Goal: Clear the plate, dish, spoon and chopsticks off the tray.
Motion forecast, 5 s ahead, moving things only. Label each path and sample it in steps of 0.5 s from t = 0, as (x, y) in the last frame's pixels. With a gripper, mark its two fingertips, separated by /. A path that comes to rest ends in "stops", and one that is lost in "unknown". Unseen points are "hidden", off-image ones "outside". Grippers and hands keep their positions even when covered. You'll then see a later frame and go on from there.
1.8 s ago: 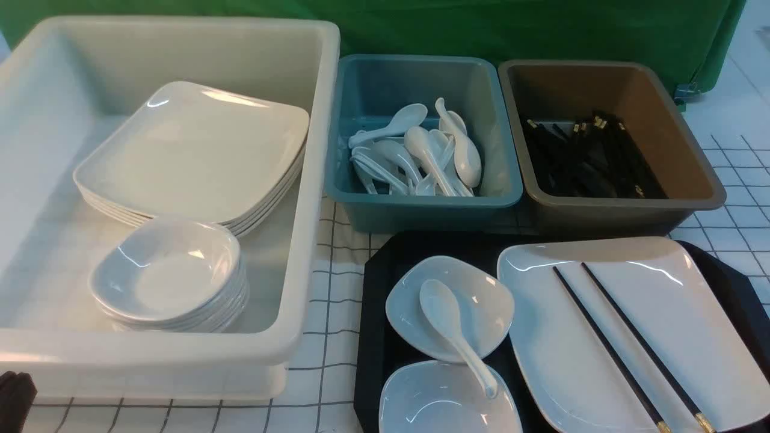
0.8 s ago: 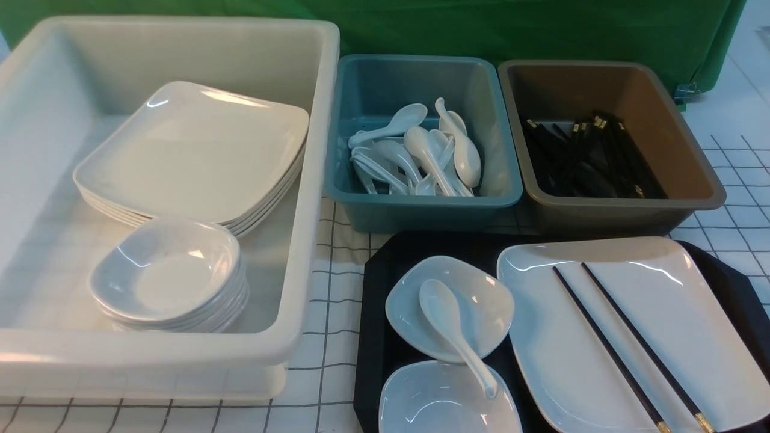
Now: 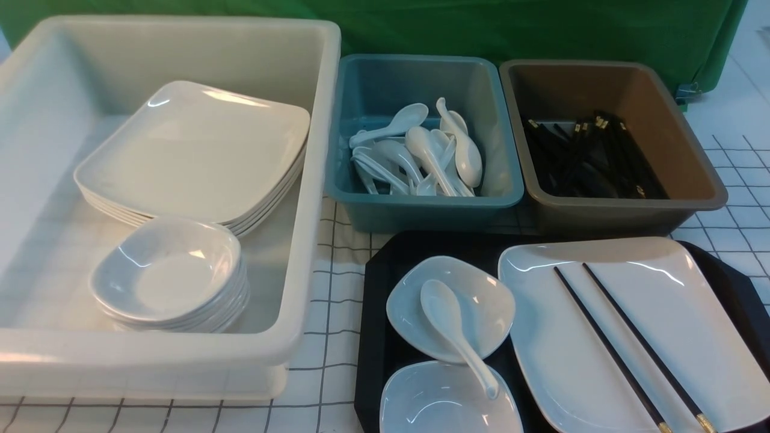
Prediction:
black chopstick with gold end: (612, 351) (612, 351) (612, 351) (612, 351) (610, 351) (634, 355) (656, 274) (626, 132) (599, 109) (579, 154) (579, 154)
black chopstick with gold end: (647, 348) (647, 348) (647, 348) (650, 348) (663, 349) (640, 354) (663, 273) (633, 131) (608, 108) (592, 153) (592, 153)
robot's left gripper: outside (187, 232)/(187, 232) (399, 367)/(399, 367) (473, 400)/(473, 400) (506, 363)/(506, 363) (511, 353)/(512, 353) (579, 165)/(580, 165) (565, 179)/(566, 179) (521, 302)/(522, 303) (491, 348)/(499, 351) (432, 304)/(485, 310)
robot's right gripper: outside outside (646, 384)/(708, 355) (637, 391)/(690, 377) (627, 400)/(678, 386) (658, 408)/(669, 405) (655, 298)/(667, 295) (638, 86)/(649, 85) (601, 140)/(630, 139) (709, 93)/(711, 93) (747, 201)/(753, 199)

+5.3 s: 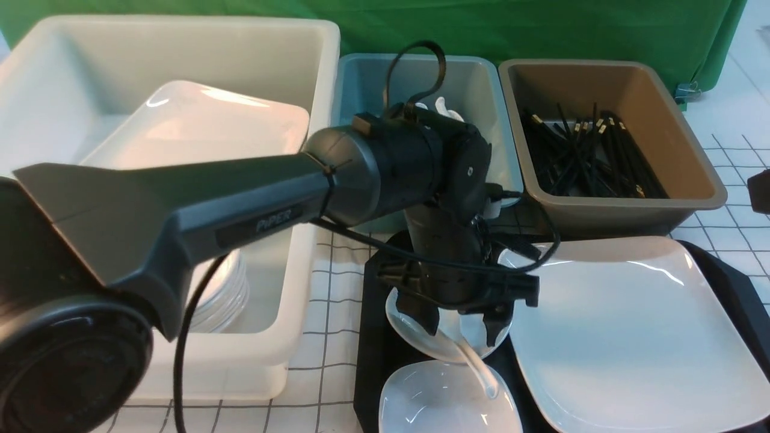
white soup spoon: (454, 332) (442, 339) (493, 207) (451, 68) (417, 144) hidden hidden (398, 149) (398, 149) hidden (398, 149)
small white dish: (450, 411) (446, 416) (446, 416) (446, 416) (446, 416) (446, 416) (446, 416) (446, 416) (441, 418) (442, 374) (278, 224)
small white dish: (450, 309) (450, 318) (451, 316) (451, 316) (451, 316) (451, 316) (451, 316) (451, 316) (448, 321) stops
robot's left gripper: (441, 326)/(491, 332) (444, 343)/(456, 346) (500, 202)/(513, 205) (456, 42)/(469, 42) (401, 97)/(437, 101) (435, 259)/(435, 260) (397, 369)/(412, 386) (401, 370)/(432, 411) (409, 395)/(420, 408) (428, 349)/(430, 351) (217, 124)/(219, 124)
robot's right gripper: (761, 193)/(767, 191) (759, 193)/(767, 191) (749, 193)/(756, 188) (712, 34)/(720, 29) (703, 48)/(711, 43) (696, 122)/(704, 115) (696, 187)/(702, 180) (700, 238)/(706, 230) (703, 254)/(709, 246) (702, 248)/(708, 239) (599, 112)/(604, 102)

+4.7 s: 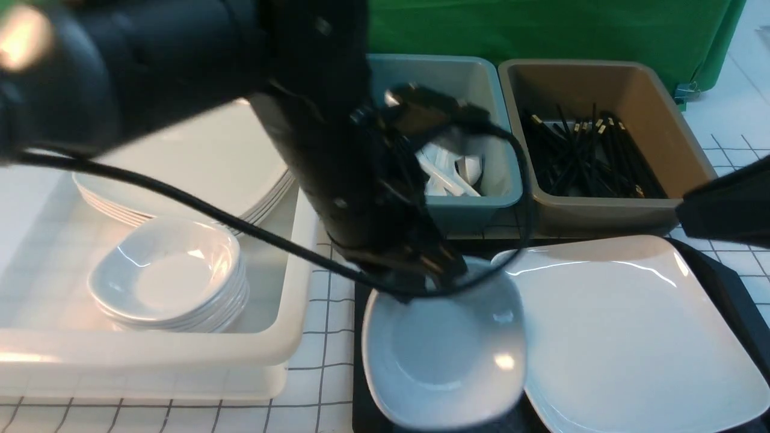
small white dish: (444, 344) (167, 144) (128, 238) (149, 252) (166, 263) stops
small white dish: (445, 325) (445, 325) (445, 325) (445, 325) (445, 325) (423, 313) (310, 254) (198, 195) (140, 204) (160, 253) (164, 261)
robot's left gripper: (410, 289)/(413, 291) (100, 129)/(103, 128) (68, 225)/(73, 224) (15, 216)/(67, 219) (407, 242)/(410, 244) (460, 345)/(484, 393) (473, 335)/(475, 338) (304, 61)/(307, 63) (184, 216)/(186, 217) (196, 222)/(238, 246) (439, 232)/(440, 232)
robot's right gripper: (687, 221)/(693, 212) (496, 97)/(497, 96) (395, 147)/(396, 146) (473, 146)/(474, 145) (702, 253)/(703, 253) (767, 282)/(768, 281) outside (607, 126)/(608, 126) (378, 154)/(379, 153) (419, 144)/(420, 143) (699, 107)/(700, 107)

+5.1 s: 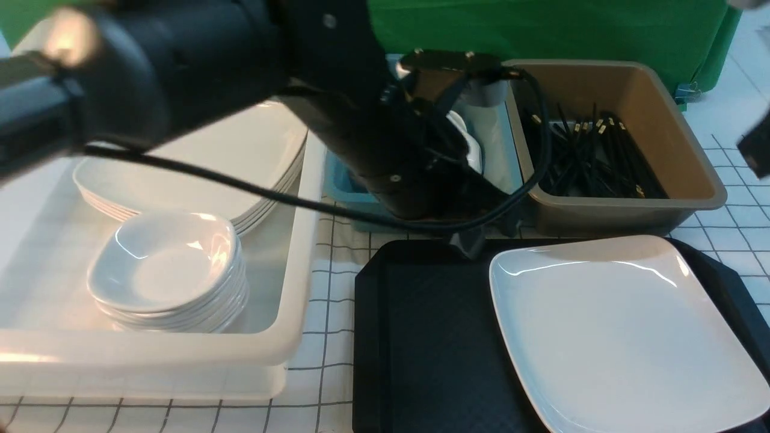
large white square plate: (627, 338) (627, 338) (609, 321) (588, 300) (538, 243) (355, 73) (140, 33) (162, 97) (178, 126) (191, 150) (191, 150)
robot's left gripper: (469, 241)/(471, 242) (483, 259)/(522, 273) (499, 269)/(532, 282) (518, 274)/(526, 278) (516, 116)/(518, 118) outside outside (36, 70)/(39, 67) (19, 129)/(58, 103) (51, 4)/outside outside
robot's right gripper: (747, 149)/(748, 149) outside outside outside outside (619, 34)/(619, 34) (421, 3)/(422, 3) (409, 16)/(409, 15) (410, 20)/(411, 19) (480, 10)/(481, 10) outside

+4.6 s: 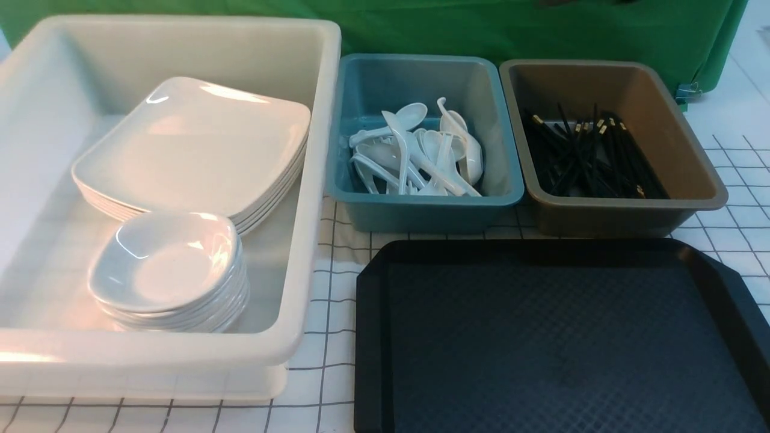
robot's left gripper: outside (181, 67)/(181, 67) (87, 346)/(88, 347) (88, 362)/(89, 362) (88, 363)/(89, 364) outside/(0, 325) (3, 376)/(5, 376) stops

